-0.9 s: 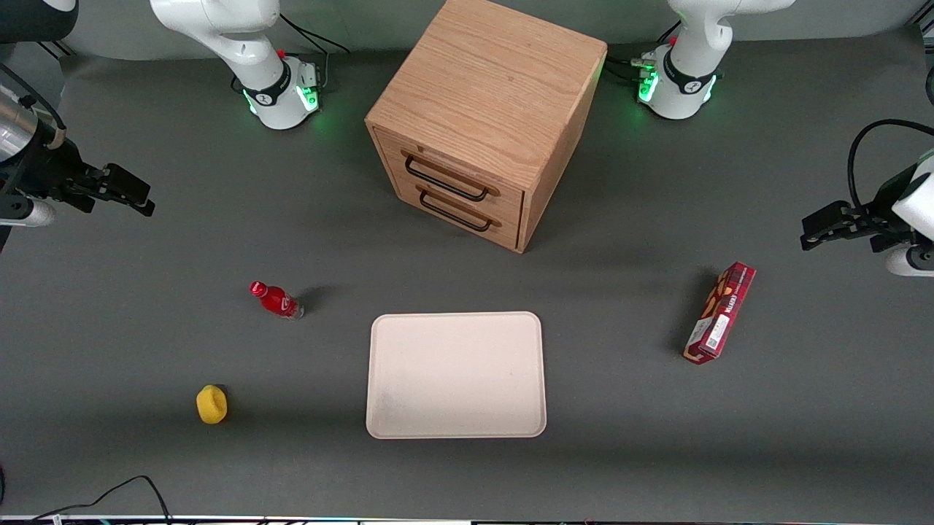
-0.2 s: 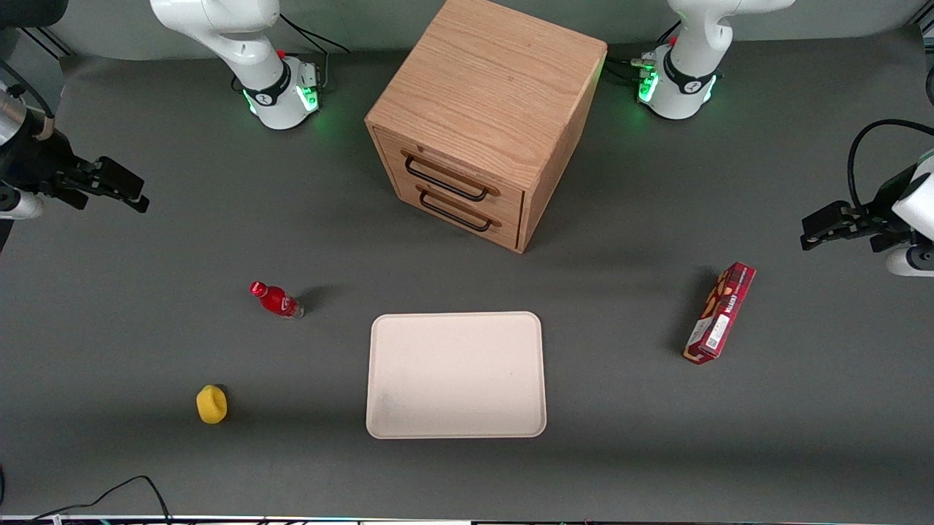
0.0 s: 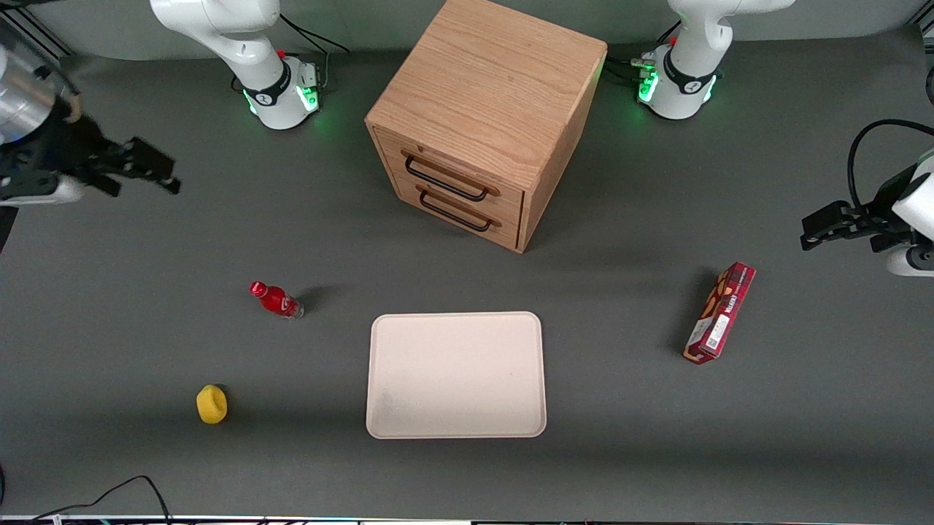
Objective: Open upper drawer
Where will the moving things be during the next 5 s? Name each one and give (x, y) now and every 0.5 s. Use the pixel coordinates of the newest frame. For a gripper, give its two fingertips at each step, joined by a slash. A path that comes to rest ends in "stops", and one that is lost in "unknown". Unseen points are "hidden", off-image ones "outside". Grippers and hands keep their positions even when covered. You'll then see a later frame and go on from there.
wooden upper drawer with black handle: (480, 114) (480, 114) (480, 114) (480, 114) (480, 114) (474, 125) (459, 153) (441, 185) (423, 216) (414, 231) (413, 233)
gripper: (122, 192)/(177, 189) (262, 173)/(307, 138) (366, 198)/(392, 154) (413, 211)/(434, 169) (421, 216)/(441, 176) (421, 227)/(440, 187) (402, 275)/(424, 236) (389, 297)/(412, 259) (361, 326)/(386, 287) (340, 345)/(367, 304) (256, 294)/(305, 258)

